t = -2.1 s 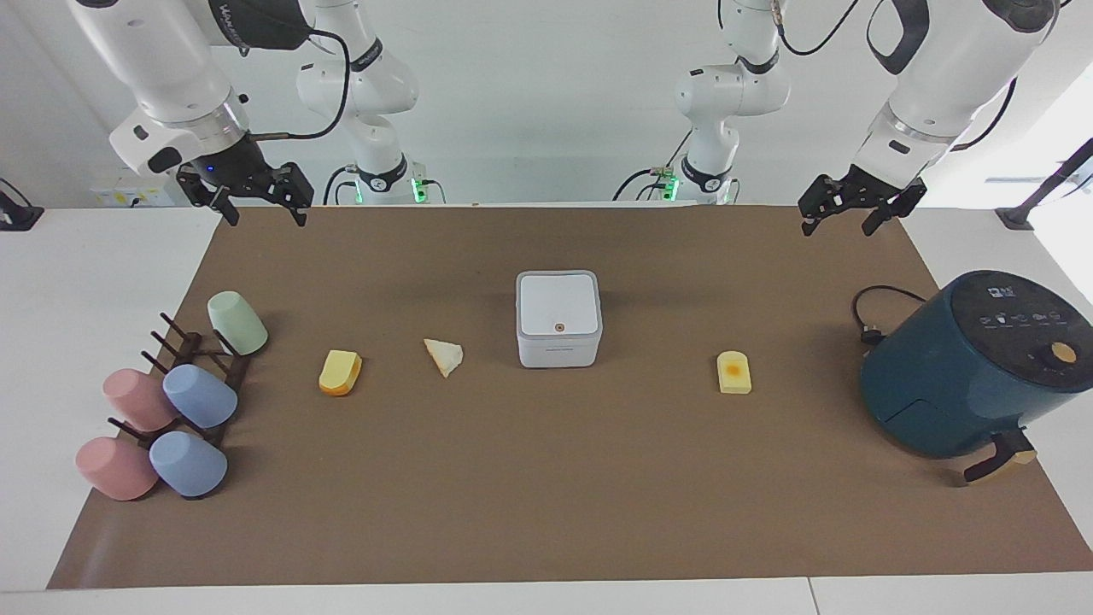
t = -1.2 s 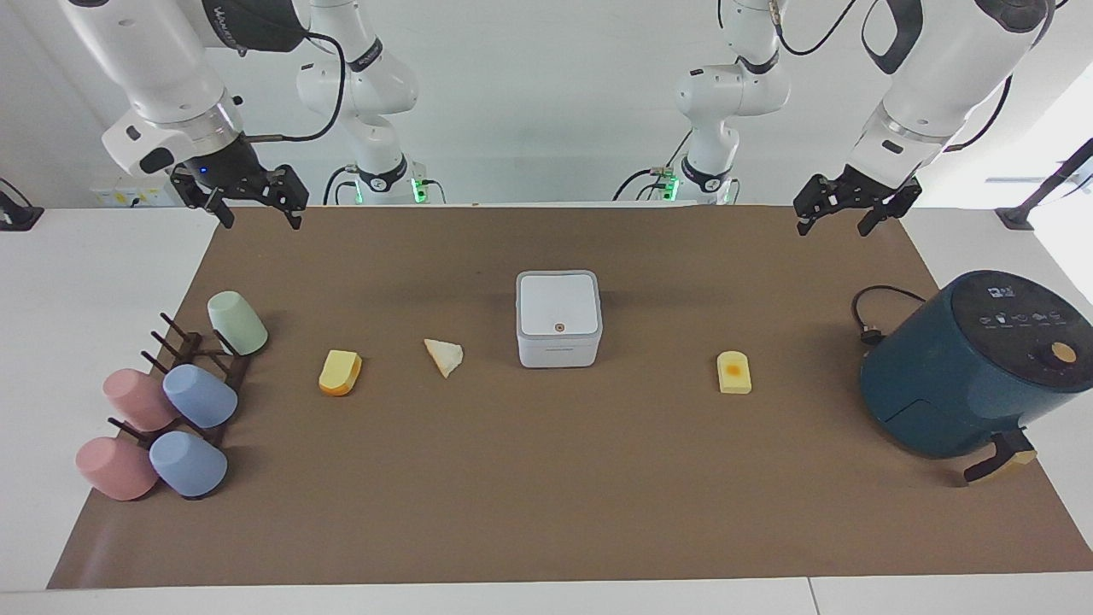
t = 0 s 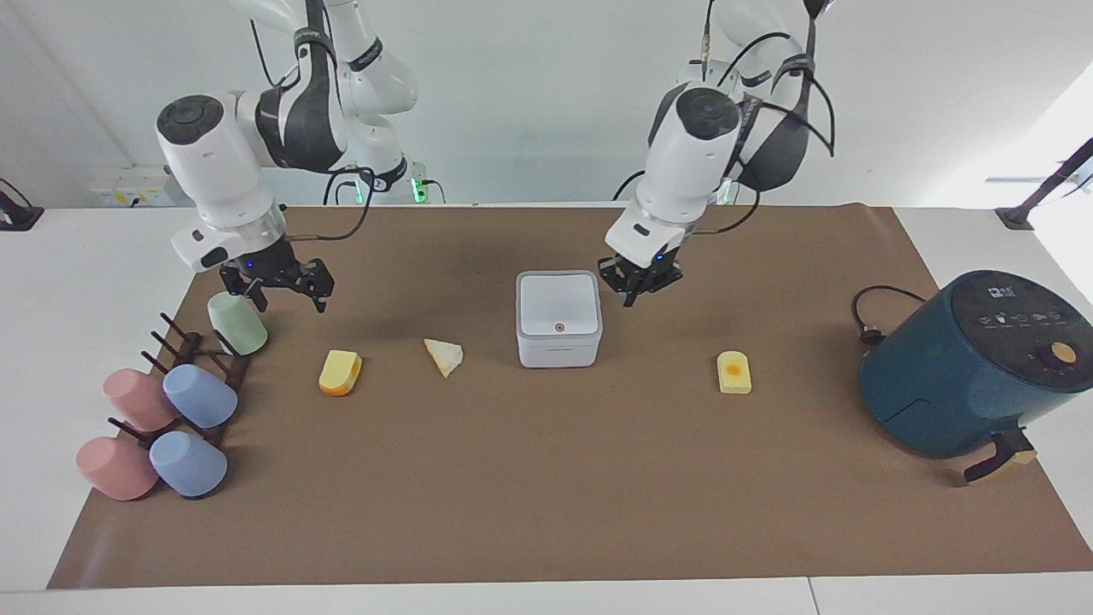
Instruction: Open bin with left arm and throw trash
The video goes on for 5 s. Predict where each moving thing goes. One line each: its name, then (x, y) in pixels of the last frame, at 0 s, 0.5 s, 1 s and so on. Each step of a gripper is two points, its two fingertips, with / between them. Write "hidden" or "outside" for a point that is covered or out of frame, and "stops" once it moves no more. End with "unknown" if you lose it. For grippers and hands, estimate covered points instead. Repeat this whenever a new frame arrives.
yellow-orange bread piece: (340, 371) (340, 371) (340, 371) (339, 372) (339, 374) (374, 362) (467, 342) (544, 321) (575, 305) stops
robot's left gripper: (625, 305)/(626, 305) (577, 325)/(578, 325) (562, 330)/(562, 330) (561, 330)/(562, 331) (560, 331)/(561, 331) (572, 322)/(573, 322) (645, 295)/(645, 295) (735, 332)/(762, 336) (719, 357)/(766, 364) (713, 372)/(759, 380) (722, 378)/(747, 382)
robot's right gripper: (267, 309)/(321, 310) (294, 351)/(344, 351) (310, 367)/(358, 365) (323, 370)/(358, 369) (337, 370)/(341, 370) (362, 354)/(367, 355) (469, 335)/(473, 336) (551, 314)/(555, 314) (571, 293)/(575, 294) (552, 284)/(585, 288) (516, 279)/(567, 282)

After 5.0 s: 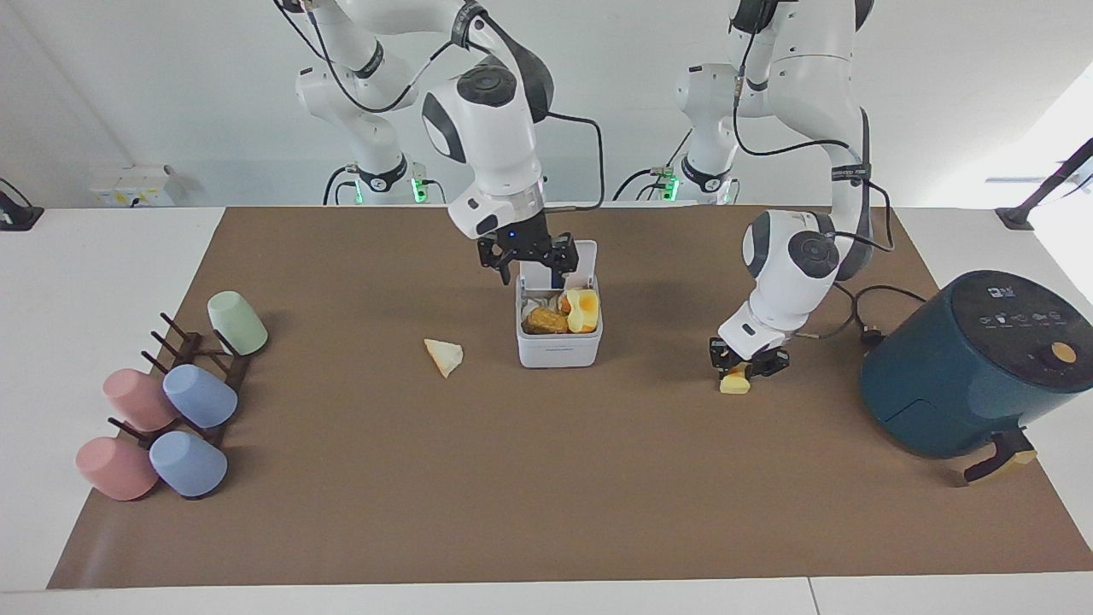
white triangular bread piece: (444, 355) (444, 355) (444, 355) (444, 355) (444, 355) (444, 355) (451, 359) (447, 352) (469, 333) (517, 313) (537, 302)
pale yellow rectangular bread piece: (734, 378) (735, 380) (685, 353) (582, 318) (555, 316) (552, 314) (550, 309) (541, 295) stops
robot's left gripper: (723, 379)/(745, 382) (732, 380)/(748, 383) (676, 350)/(691, 350) (574, 316)/(590, 318) (548, 315)/(562, 317) (541, 315)/(565, 318) (534, 293)/(583, 300) (538, 290)/(588, 297) (673, 313)/(725, 310) (816, 260)/(872, 261) (802, 219)/(858, 220)
robot's right gripper: (509, 282)/(560, 286) (433, 333)/(484, 330) (405, 337)/(453, 325) (404, 344)/(444, 321) (410, 356)/(440, 325) (425, 362)/(449, 331) (436, 355)/(441, 348) (429, 342)/(433, 340) (462, 318)/(467, 316) (525, 297)/(530, 296) (545, 283)/(550, 283)

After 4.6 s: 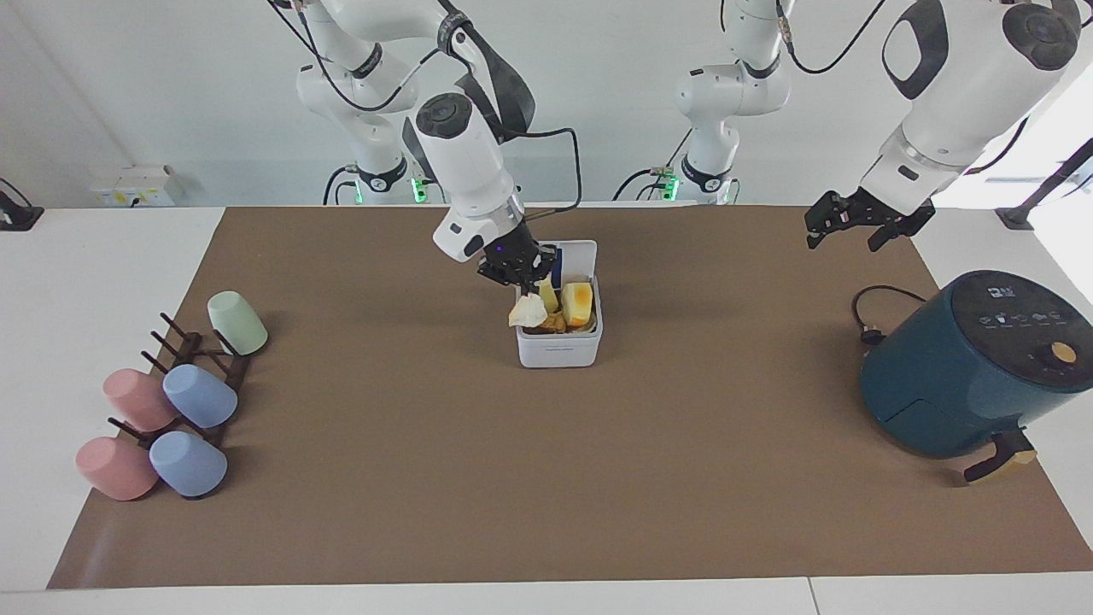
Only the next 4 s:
white triangular bread piece: (528, 309) (540, 299) (548, 297) stops
robot's left gripper: (815, 244)/(872, 246) (804, 223)/(861, 225) (800, 229)/(857, 231) stops
robot's right gripper: (530, 294)/(535, 293) (548, 280)/(553, 280) (541, 277)/(565, 275) (507, 269)/(557, 266) (420, 307)/(474, 308) (364, 324)/(422, 323) (263, 287)/(326, 292) (233, 231)/(293, 236) (240, 228)/(300, 231)

